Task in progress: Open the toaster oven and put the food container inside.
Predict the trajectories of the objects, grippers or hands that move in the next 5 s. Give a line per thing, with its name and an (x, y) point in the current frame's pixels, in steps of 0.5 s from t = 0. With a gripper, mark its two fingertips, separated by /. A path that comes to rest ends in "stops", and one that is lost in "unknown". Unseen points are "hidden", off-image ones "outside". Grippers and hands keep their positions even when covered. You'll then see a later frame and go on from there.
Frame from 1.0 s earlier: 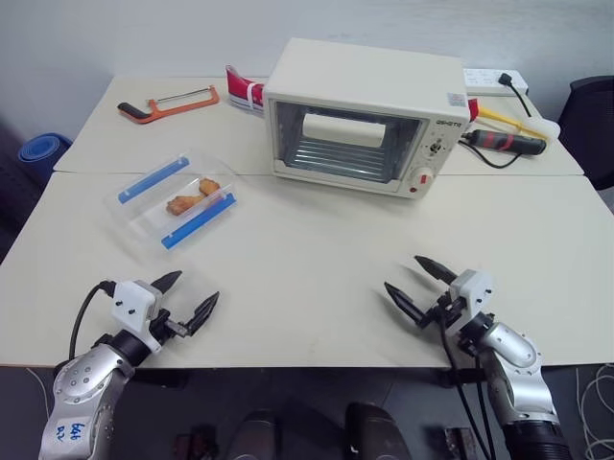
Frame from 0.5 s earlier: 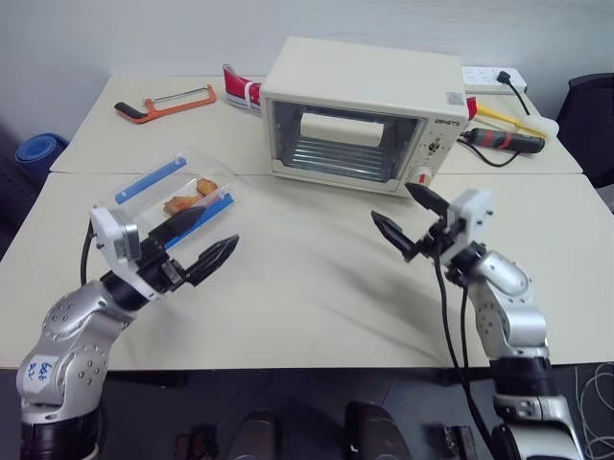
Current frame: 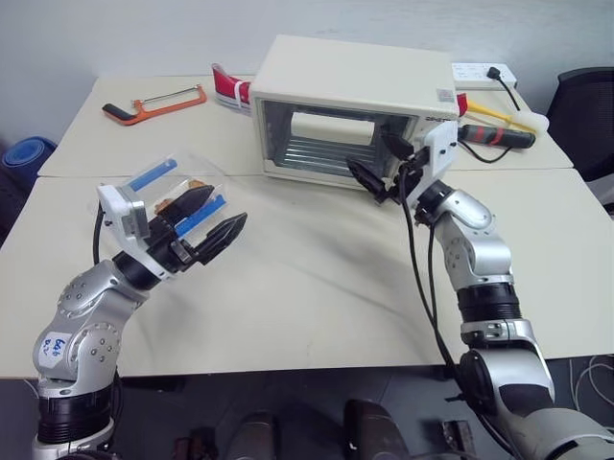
clear food container with blue clips: (159, 202) (159, 202) (161, 202) (171, 199) (171, 199) (169, 200) (184, 197) (164, 202) (163, 208) (196, 186) (336, 191)
glass toaster oven door: (332, 145) (325, 164) (327, 170) (334, 192) (328, 217) (327, 217) (337, 218) (323, 218) (321, 218) (333, 218) (326, 217)
left gripper: (214, 187)/(247, 214) (205, 166)/(234, 182) (237, 127)/(240, 131) (269, 169)/(271, 173) (283, 226)/(285, 230) (125, 244)/(163, 264) (2, 295)/(53, 286) (126, 216)/(129, 223) (129, 225)/(131, 230) (146, 185)/(148, 190) (279, 180)/(281, 185)
right gripper: (346, 159)/(381, 131) (324, 212)/(353, 179) (336, 227)/(362, 189) (383, 266)/(408, 230) (424, 279)/(454, 240) (374, 276)/(395, 227) (355, 282)/(372, 232) (357, 287)/(370, 235) (356, 287)/(373, 236) (380, 274)/(404, 228) (392, 276)/(422, 232)

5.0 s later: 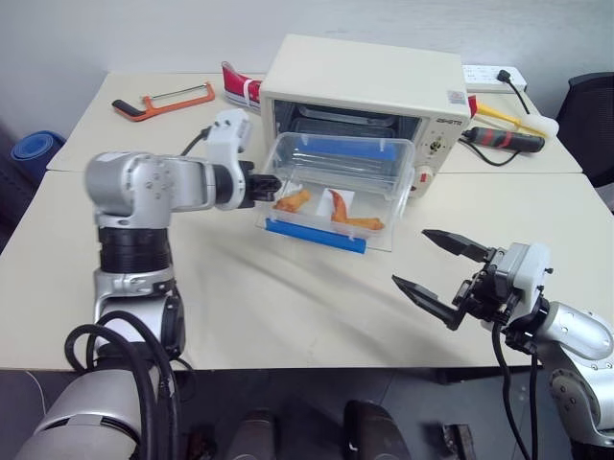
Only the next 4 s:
clear food container with blue clips: (336, 191) (335, 191) (324, 192) (340, 187) (325, 162) (333, 143) stops
glass toaster oven door: (326, 217) (327, 217) (321, 217) (336, 218) (322, 215) (323, 214) (320, 213) (320, 209) (323, 194)
left gripper: (279, 180)/(281, 185) (283, 167)/(285, 172) (215, 194)/(228, 201) (278, 247)/(280, 251) (307, 203)/(309, 206) (296, 170)/(299, 174) (290, 168)/(295, 175) (236, 186)/(251, 209) (193, 198)/(216, 232)
right gripper: (392, 276)/(422, 232) (400, 290)/(432, 247) (392, 305)/(412, 273) (366, 253)/(368, 249) (361, 202)/(363, 198) (352, 186)/(354, 182) (363, 178)/(365, 174) (370, 209)/(372, 206) (385, 212)/(387, 209)

